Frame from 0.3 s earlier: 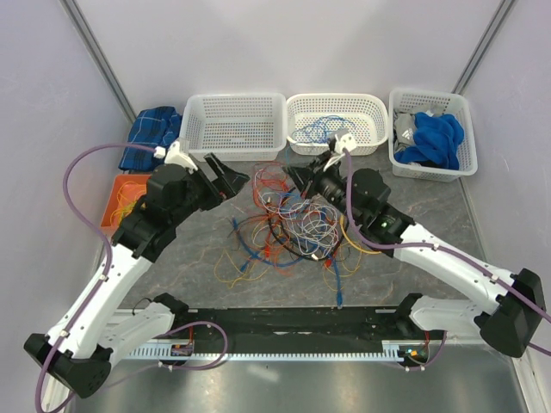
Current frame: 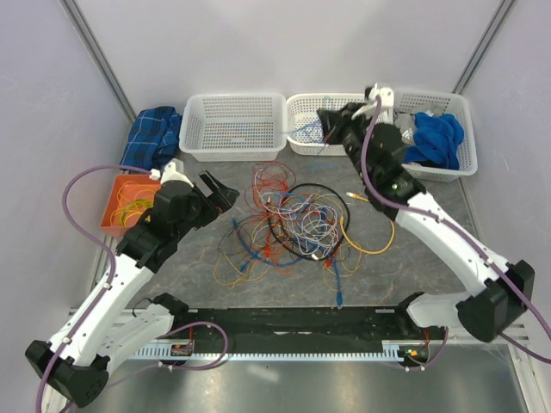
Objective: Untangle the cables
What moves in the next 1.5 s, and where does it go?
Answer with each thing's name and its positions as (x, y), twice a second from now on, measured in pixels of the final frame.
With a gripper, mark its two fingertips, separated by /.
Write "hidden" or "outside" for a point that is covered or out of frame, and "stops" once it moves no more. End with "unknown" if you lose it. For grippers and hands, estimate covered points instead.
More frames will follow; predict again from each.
thin blue wire: (312, 141) (324, 117) (330, 127) (331, 131)
robot's left gripper: (215, 208)/(236, 193) (214, 232)/(234, 217) (213, 245)/(233, 230) (215, 247)/(235, 232)
robot's right gripper: (321, 110)/(321, 110) (335, 58)/(335, 58) (325, 76)/(350, 85) (289, 142)/(317, 142)

